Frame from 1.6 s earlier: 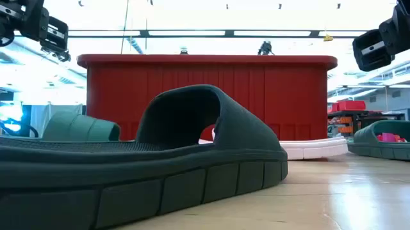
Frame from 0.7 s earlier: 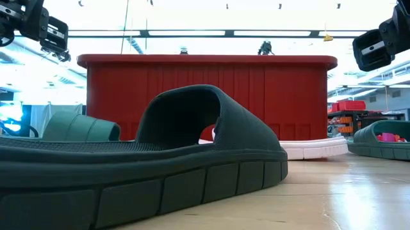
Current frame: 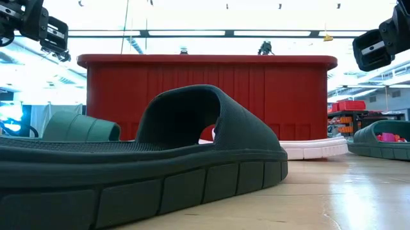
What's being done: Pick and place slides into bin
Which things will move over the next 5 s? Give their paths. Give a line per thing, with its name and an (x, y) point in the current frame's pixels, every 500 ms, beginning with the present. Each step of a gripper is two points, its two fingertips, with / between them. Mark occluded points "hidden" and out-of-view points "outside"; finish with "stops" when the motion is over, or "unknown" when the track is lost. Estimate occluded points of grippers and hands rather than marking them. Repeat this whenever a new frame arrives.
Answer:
green slide sandal: (395, 143) (395, 143) (395, 143) (395, 143) (395, 143) (395, 143) (395, 143) (395, 143) (394, 143) (393, 144) (404, 141)
left gripper: (67, 27)/(64, 50) (67, 27)/(64, 50) (67, 27)/(65, 50) (65, 0)/(86, 17) (60, 3)/(68, 28) outside outside outside outside outside outside
right gripper: (354, 43)/(362, 68) (354, 43)/(362, 68) (354, 43)/(362, 68) (354, 43)/(362, 68) (352, 41)/(356, 66) outside outside (374, 35)/(398, 47) outside outside outside

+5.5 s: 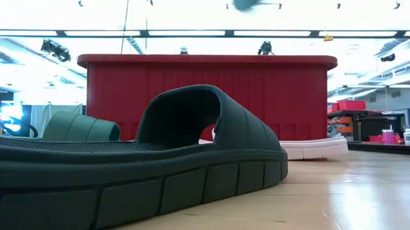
green slide sandal: (246, 2) (252, 47) hidden hidden hidden hidden hidden hidden hidden hidden hidden
green slide sandal: (59, 138) (59, 138) (59, 138) (59, 138) (59, 138) (59, 138) (59, 138) (59, 138) (62, 138) (77, 131) (122, 51)
left gripper: outside outside outside outside outside outside outside (40, 92)/(32, 99) (59, 118)/(53, 124) (85, 121)/(81, 125) outside
right gripper: outside (262, 22)/(267, 25) (257, 63)/(263, 65) (258, 85)/(265, 86) (263, 75)/(274, 76) (268, 66)/(281, 68) outside outside outside outside outside

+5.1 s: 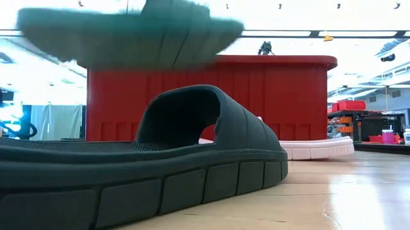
left gripper: outside outside (217, 69)/(220, 72) (209, 96)/(214, 98) (202, 105)/(208, 107) (199, 106)/(205, 108) (199, 104)/(210, 107) (196, 96)/(210, 99) outside outside outside
right gripper: outside outside outside outside outside outside outside outside outside (286, 87)/(299, 102) (248, 98)/(261, 112)

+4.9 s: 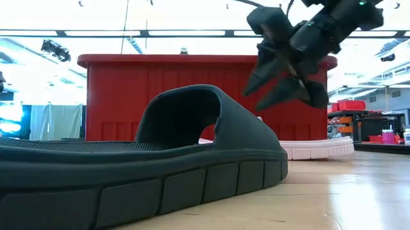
pink slide sandal: (274, 143) (274, 143) (271, 143) (284, 139) hidden (218, 36) hidden hidden hidden hidden hidden
right gripper: (244, 95)/(257, 109) (263, 113)/(277, 124) (251, 114)/(265, 127) (251, 116)/(259, 123) outside (201, 19)/(207, 22) (194, 49)/(199, 52) (189, 82)/(193, 86) (188, 92)/(193, 95) stops

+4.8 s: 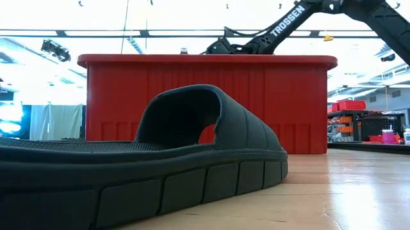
right gripper: (186, 93)/(193, 98) (187, 89)/(196, 96) (189, 67)/(203, 75) (190, 39)/(209, 44) outside outside outside (249, 3)/(258, 1) (249, 3)/(258, 1) (250, 4)/(257, 4) (250, 7)/(255, 8)

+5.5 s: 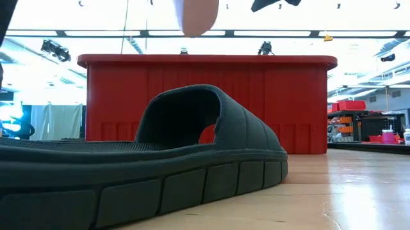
pink slide sandal: (197, 9) (174, 40) hidden hidden hidden hidden hidden hidden hidden hidden hidden
left gripper: outside (163, 48)/(169, 50) (157, 75)/(164, 77) (153, 95)/(162, 96) (158, 82)/(170, 84) (169, 68)/(179, 69) (177, 47)/(184, 47) (180, 36)/(186, 35) (179, 39)/(184, 36) outside outside
right gripper: (251, 9)/(254, 11) (254, 17)/(256, 19) (258, 27)/(260, 29) (259, 36)/(262, 38) (247, 43)/(250, 45) (216, 72)/(220, 75) (221, 93)/(225, 96) (215, 82)/(218, 84) (218, 38)/(222, 40) outside outside

